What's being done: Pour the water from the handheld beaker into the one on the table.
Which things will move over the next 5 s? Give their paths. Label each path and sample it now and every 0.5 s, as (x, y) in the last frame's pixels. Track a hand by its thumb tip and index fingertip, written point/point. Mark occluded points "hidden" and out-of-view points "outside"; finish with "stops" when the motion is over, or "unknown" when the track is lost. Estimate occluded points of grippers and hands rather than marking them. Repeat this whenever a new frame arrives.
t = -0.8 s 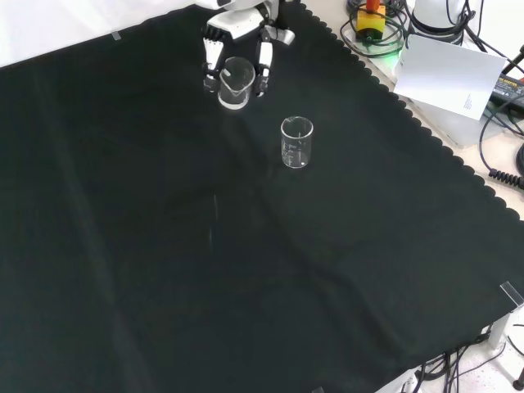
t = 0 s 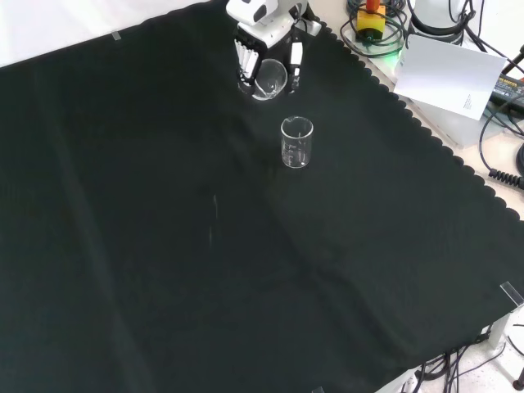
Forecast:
clear glass beaker: (264, 79) (282, 84) (287, 88) (289, 91) (291, 94) (292, 96) (294, 97) (297, 94) (295, 93) (292, 95) (290, 96)
white five-fingered robot hand: (293, 88)/(249, 88) (308, 92)/(266, 97) (312, 95)/(271, 101) (314, 97)/(273, 106) (316, 99)/(275, 110) (317, 100)/(277, 113) (319, 100)/(280, 115) (323, 96)/(283, 111) (321, 95)/(280, 111) (317, 97)/(277, 115) (315, 98)/(275, 117)

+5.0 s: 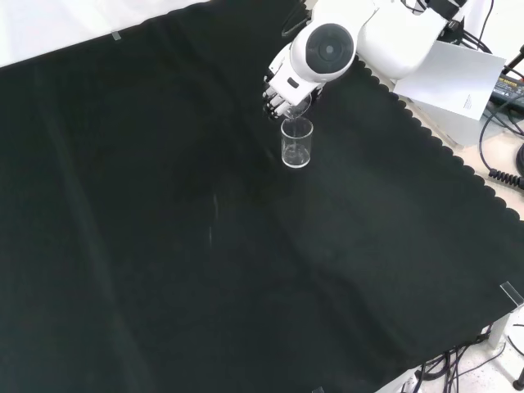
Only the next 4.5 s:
clear glass beaker: (290, 96) (290, 96) (289, 94) (289, 93) (290, 94) (289, 94) (288, 94) (286, 93) (281, 89) (267, 83)
white five-fingered robot hand: (315, 98)/(275, 117) (314, 99)/(276, 119) (314, 98)/(277, 120) (314, 97)/(278, 120) (314, 98)/(278, 121) (314, 97)/(278, 120) (314, 97)/(273, 114) (312, 97)/(269, 110) (307, 94)/(263, 103) (296, 91)/(251, 94)

